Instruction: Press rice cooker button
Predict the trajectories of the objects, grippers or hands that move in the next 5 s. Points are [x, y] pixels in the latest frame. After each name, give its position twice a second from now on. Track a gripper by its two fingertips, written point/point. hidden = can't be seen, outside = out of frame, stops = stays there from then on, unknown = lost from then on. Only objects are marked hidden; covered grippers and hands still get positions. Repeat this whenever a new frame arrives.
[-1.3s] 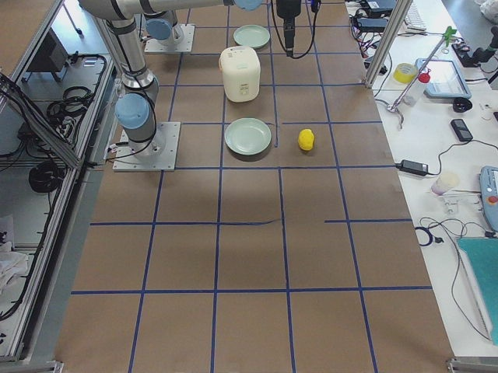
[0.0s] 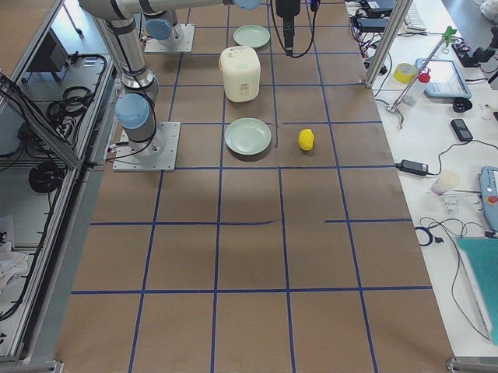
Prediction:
cream rice cooker: [240, 74] [240, 74] [240, 74] [240, 74] [240, 74] [240, 74] [240, 74] [240, 73] [240, 69] [239, 60] [239, 58]
black robot gripper: [289, 56]/[289, 54] [285, 56]/[285, 54] [277, 58]/[277, 55] [259, 60]/[259, 58] [247, 63]/[247, 61] [244, 65]/[244, 63] [245, 66]/[245, 64] [247, 67]/[247, 64] [256, 64]/[256, 62] [273, 58]/[273, 56] [280, 57]/[280, 54]

